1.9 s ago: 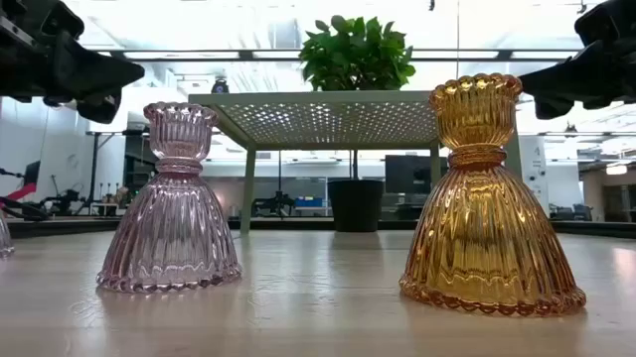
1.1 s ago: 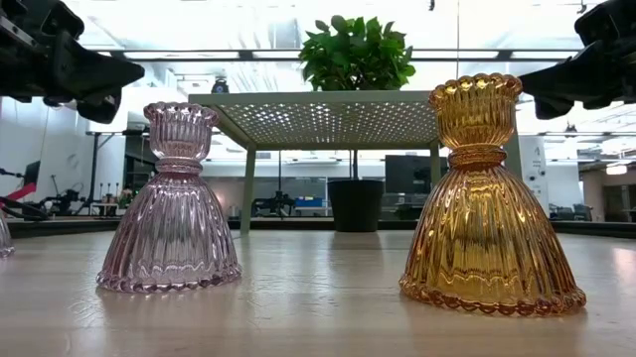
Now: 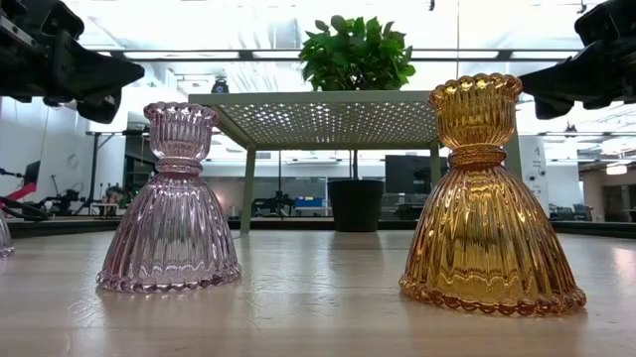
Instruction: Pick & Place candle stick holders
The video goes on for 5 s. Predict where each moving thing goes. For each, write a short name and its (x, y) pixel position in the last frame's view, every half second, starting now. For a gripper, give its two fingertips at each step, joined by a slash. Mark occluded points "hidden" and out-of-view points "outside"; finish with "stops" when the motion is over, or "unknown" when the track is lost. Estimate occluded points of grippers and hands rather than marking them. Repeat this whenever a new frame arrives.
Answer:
robot's right gripper: (516, 84)/(516, 84) (513, 47)/(513, 47) (528, 16)/(528, 16) outside outside outside outside outside outside outside outside

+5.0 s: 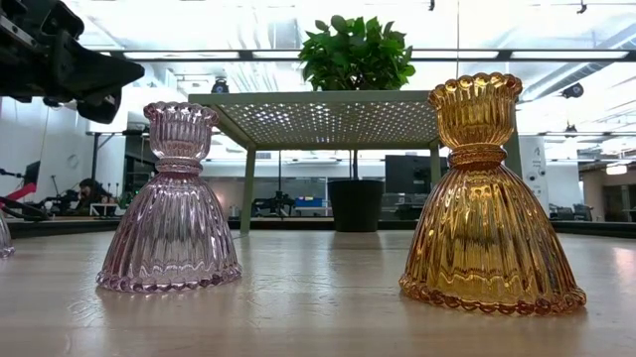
metal candle tin with grey label: hidden hidden (634, 25) (545, 10) (470, 40) (423, 66) (418, 84) (416, 89) stops
robot's right gripper: outside outside outside outside (465, 2)/(466, 5) (419, 53)/(420, 55) (413, 69)/(415, 70) (414, 78)/(416, 79) (406, 76)/(411, 81) (399, 51)/(411, 64) (399, 19)/(411, 38)

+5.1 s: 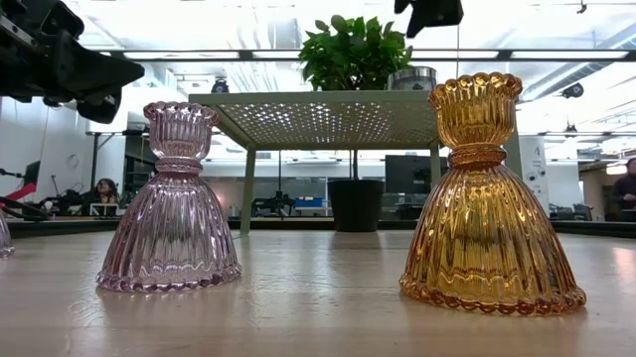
robot's left gripper: (139, 76)/(138, 76) (139, 76)/(138, 76) (139, 76)/(138, 76) (139, 76)/(138, 76) (139, 76)/(138, 76) (139, 76)/(138, 76) (139, 75)/(138, 75) (142, 65)/(142, 63) outside outside outside
robot's right gripper: (401, 10)/(412, 32) outside outside outside outside outside outside outside outside outside outside

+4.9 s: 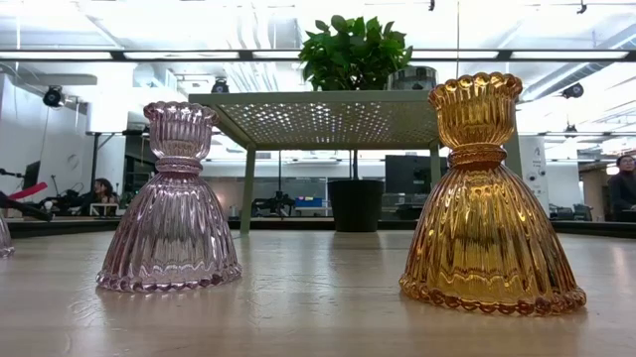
metal candle tin with orange label: hidden hidden hidden hidden (2, 169) (3, 141) (8, 115) (14, 99) (20, 83) (104, 35) (215, 112)

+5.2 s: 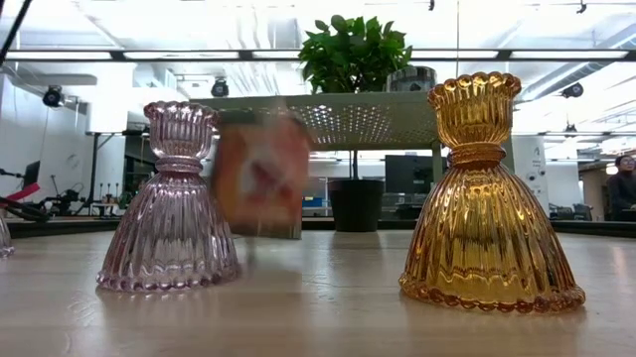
metal candle tin with orange label: (261, 174) (299, 199) (306, 201) (298, 201) (298, 201) (300, 200) (303, 195) (307, 187) (321, 133) (318, 157) (316, 190)
robot's left gripper: outside outside (307, 67)/(304, 62) (308, 124)/(303, 123) (294, 155)/(289, 158) (288, 171)/(288, 171) (300, 127)/(300, 127) (301, 119)/(301, 119) (315, 58)/(315, 58) (321, 17)/(321, 17) (320, 57)/(320, 57)

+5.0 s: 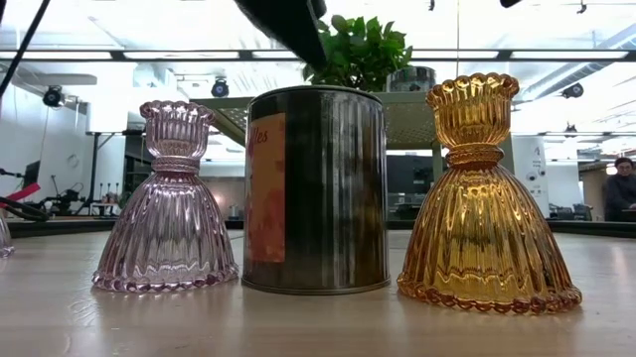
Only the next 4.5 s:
pink ribbed glass candlestick holder: (169, 208) (169, 208) (169, 208) (169, 208) (169, 208) (169, 208) (169, 208) (169, 208) (158, 207) (146, 207)
amber ribbed glass candlestick holder: (483, 207) (483, 207) (483, 207) (502, 207) (520, 207) (532, 207) stops
metal candle tin with orange label: (316, 190) (316, 190) (316, 190) (343, 192) (370, 193) (387, 195) stops
robot's left gripper: (320, 57)/(320, 57) (325, 63)/(316, 41) (324, 122)/(315, 106) (337, 124)/(333, 115) (358, 150)/(358, 141) (387, 137)/(395, 118) (380, 119)/(395, 78) (306, 138)/(305, 102) (317, 174)/(321, 144) (323, 173)/(332, 130)

